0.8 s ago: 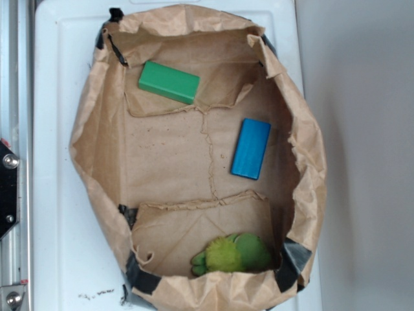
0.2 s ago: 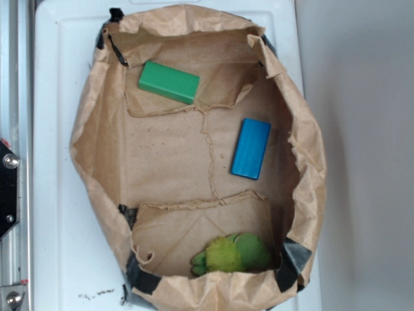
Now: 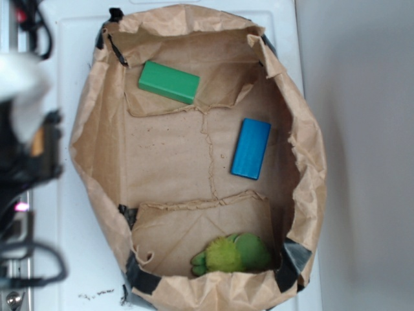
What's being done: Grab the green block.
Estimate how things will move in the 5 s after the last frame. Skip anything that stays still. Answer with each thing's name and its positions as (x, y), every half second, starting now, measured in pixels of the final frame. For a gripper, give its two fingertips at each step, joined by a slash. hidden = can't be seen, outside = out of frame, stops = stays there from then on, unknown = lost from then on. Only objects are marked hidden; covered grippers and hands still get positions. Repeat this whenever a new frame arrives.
black robot gripper: outside (137, 162)/(150, 87) (153, 159)/(167, 87) (160, 157)/(176, 87) (160, 155)/(179, 86) (160, 133)/(180, 68) (164, 112)/(182, 51) (179, 112)/(194, 53) (164, 126)/(180, 65) (157, 133)/(171, 70) (170, 129)/(183, 67)

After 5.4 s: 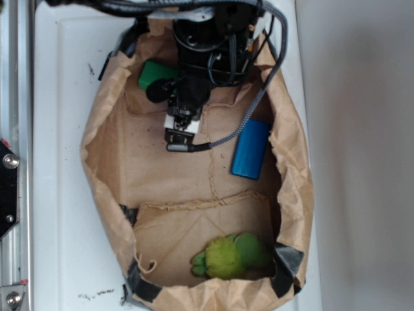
green block: (169, 82) (169, 82) (169, 82) (169, 82) (170, 81) (171, 80) (168, 82) (164, 101) (168, 128) (185, 147) (204, 144)
black robot gripper: (183, 124)/(195, 65) (182, 119)/(196, 65) (180, 116)/(193, 63) (177, 112)/(191, 62) (178, 106)/(190, 65) (181, 100)/(190, 68) (179, 100)/(188, 71) (178, 118)/(184, 88) (187, 145)/(189, 113) (208, 165)/(208, 129) (230, 163)/(230, 124)

